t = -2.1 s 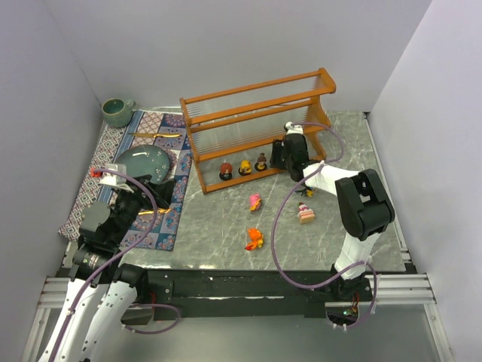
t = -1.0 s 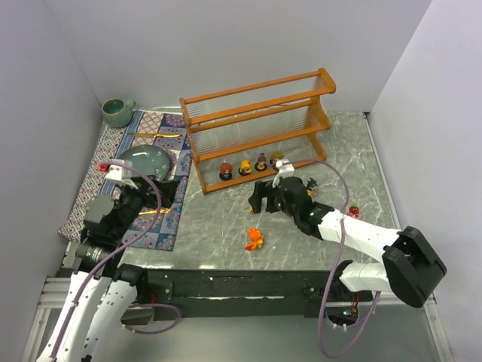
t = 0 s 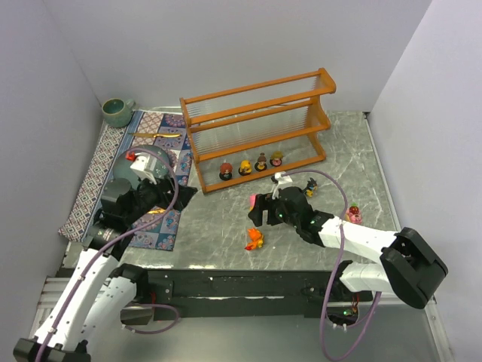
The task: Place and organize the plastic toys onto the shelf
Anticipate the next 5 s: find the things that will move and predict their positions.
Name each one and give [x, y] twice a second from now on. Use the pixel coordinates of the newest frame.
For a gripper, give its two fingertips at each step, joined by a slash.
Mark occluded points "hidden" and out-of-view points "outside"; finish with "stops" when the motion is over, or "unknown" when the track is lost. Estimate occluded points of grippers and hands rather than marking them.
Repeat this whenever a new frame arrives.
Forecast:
pink flower toy: [255, 202] [255, 202] [255, 202] [255, 202] [255, 202] [255, 202] [258, 201] [256, 199] [251, 206] [248, 218] [246, 221]
robot's left gripper: [176, 183]/[196, 189] [202, 195]/[222, 201] [235, 228]/[254, 241] [239, 215]/[260, 220] [245, 204]/[263, 212] [247, 204]/[260, 211] [254, 206]/[254, 207] [253, 204]/[253, 204] [241, 211]/[241, 211] [239, 221]/[239, 221] [240, 223]/[240, 223]
robot's right gripper: [249, 214]/[268, 209] [259, 208]/[279, 205] [276, 203]/[296, 205] [275, 202]/[294, 204] [275, 201]/[295, 203] [275, 202]/[294, 204] [273, 202]/[292, 203] [267, 204]/[285, 201] [250, 224]/[266, 209] [240, 230]/[257, 209] [238, 229]/[254, 210]

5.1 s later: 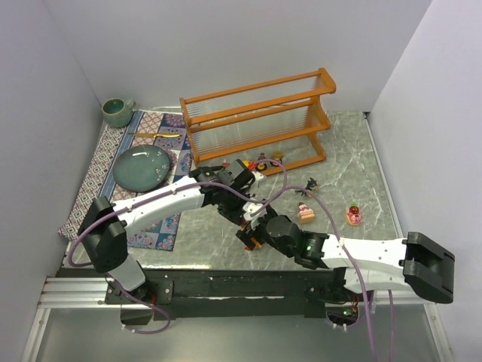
pink flower toy: [246, 222] [243, 222] [243, 222] [249, 210] [274, 166] [291, 129] [294, 118] stops
robot's left gripper: [240, 223]/[240, 223] [239, 224]/[239, 224] [235, 218]/[242, 222] [202, 174]/[227, 183] [153, 163]/[181, 162] [131, 162]/[159, 155] [139, 161]/[166, 155] [143, 161]/[169, 156] stops
robot's right gripper: [238, 231]/[253, 211] [238, 229]/[250, 213] [238, 227]/[249, 213] [242, 217]/[254, 205] [268, 169]/[283, 164] [284, 125]/[299, 122] [286, 118]/[299, 116] stops

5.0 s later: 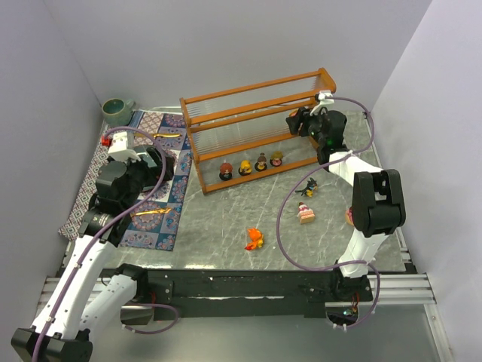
robot's left gripper: [146, 162]/[172, 158] [147, 162]/[172, 158] [147, 162]/[173, 158] [147, 161]/[173, 157] [148, 161]/[173, 157] [148, 161]/[174, 157] [146, 160]/[171, 157] [139, 162]/[164, 162] [140, 167]/[165, 167] stops
robot's right gripper: [288, 118]/[301, 117] [288, 118]/[301, 117] [288, 118]/[301, 117] [287, 119]/[302, 117] [287, 119]/[302, 117] [286, 118]/[304, 116] [291, 119]/[311, 117] [298, 159]/[319, 162] [290, 204]/[311, 209] [293, 205]/[315, 210] [294, 212]/[316, 217]

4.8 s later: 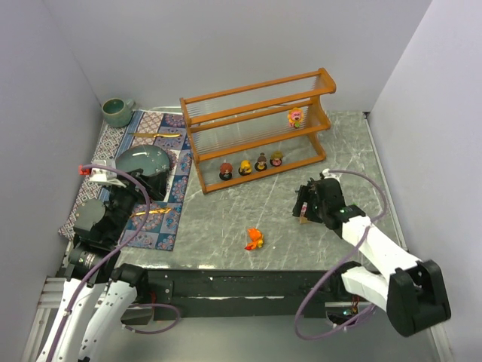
pink cake slice toy: [305, 213] [304, 213] [299, 210] [281, 202] [266, 203] [263, 206] [262, 209] [260, 208] stops
robot's left gripper: [142, 169]/[167, 169] [142, 169]/[167, 169] [144, 169]/[168, 170] [170, 172]/[190, 178] [215, 188]/[229, 198] [243, 191]/[258, 200] [262, 199]/[268, 203] [260, 199]/[265, 201] [252, 190]/[260, 191] [251, 194]/[259, 195] [246, 192]/[262, 193]
robot's right gripper: [294, 210]/[316, 215] [293, 212]/[313, 215] [294, 215]/[307, 216] [274, 207]/[284, 207] [262, 209]/[267, 202] [262, 216]/[265, 206] [261, 217]/[263, 207] [260, 220]/[266, 203] [252, 218]/[269, 200] [248, 212]/[266, 197] [249, 208]/[260, 199]

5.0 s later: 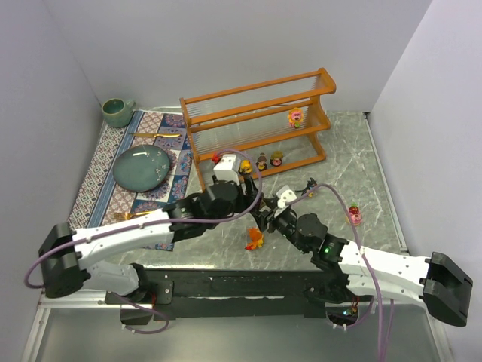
robot's left gripper: [243, 191]/[262, 193] [238, 188]/[258, 190] [248, 190]/[258, 190] [248, 187]/[255, 187] [225, 154]/[234, 153] [222, 133]/[231, 132] [211, 129]/[219, 127] [210, 132]/[218, 130] [210, 132]/[217, 130] [205, 134]/[224, 128] [208, 133]/[235, 127]
robot's right gripper: [250, 208]/[261, 199] [252, 204]/[262, 195] [251, 206]/[259, 197] [249, 206]/[260, 196] [259, 201]/[278, 191] [271, 195]/[294, 189] [272, 194]/[295, 189] [270, 195]/[294, 190] [270, 196]/[293, 190] stops

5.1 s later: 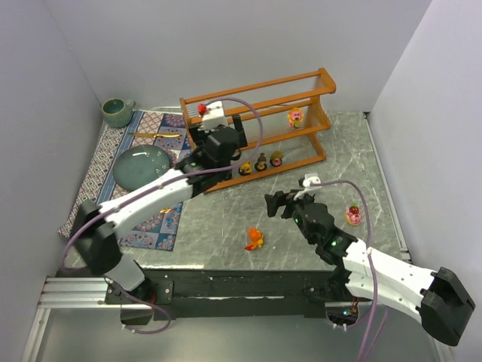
round pink strawberry tart toy: [353, 216] [353, 216] [353, 216] [353, 216] [353, 216] [352, 215] [322, 208] hidden [241, 220] stops
robot's left gripper: [208, 133]/[235, 127] [189, 164]/[216, 163] [162, 186]/[189, 184] [154, 185]/[182, 183] [154, 186]/[181, 183] [153, 186]/[181, 183] [161, 186]/[187, 185] [188, 191]/[209, 189] [224, 208]/[240, 203] [238, 214]/[252, 207] [245, 215]/[252, 210]
robot's right gripper: [266, 194]/[290, 190] [297, 188]/[321, 195] [339, 187]/[359, 203] [346, 200]/[363, 214] [351, 200]/[364, 211] [352, 204]/[360, 210] [296, 199]/[305, 198] [252, 219]/[257, 211] [238, 225]/[241, 215] stops

